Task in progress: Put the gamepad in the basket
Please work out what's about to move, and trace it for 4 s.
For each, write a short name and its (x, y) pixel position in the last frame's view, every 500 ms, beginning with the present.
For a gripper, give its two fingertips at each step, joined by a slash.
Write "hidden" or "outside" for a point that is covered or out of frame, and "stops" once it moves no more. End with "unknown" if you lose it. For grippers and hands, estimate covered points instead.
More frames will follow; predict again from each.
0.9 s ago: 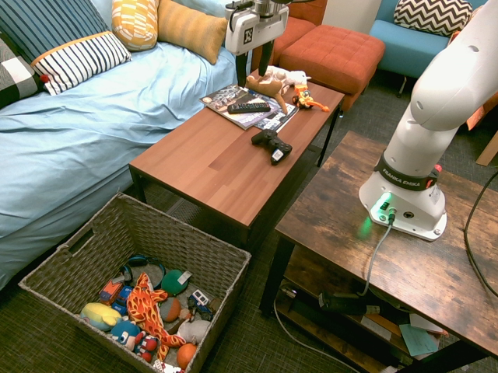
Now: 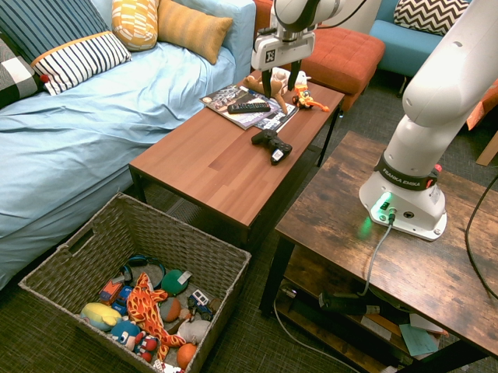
black gamepad: (272, 145) (272, 145) (272, 145) (274, 145) (275, 145) (267, 145) (228, 146) (190, 148) (166, 213)
robot gripper: (268, 97)/(290, 87) (268, 126)/(290, 117) (269, 142)/(290, 132) (271, 151)/(291, 142) (269, 152)/(287, 143) (264, 151)/(276, 145) (224, 154)/(237, 146) (184, 156)/(199, 147) (158, 220)/(172, 209)

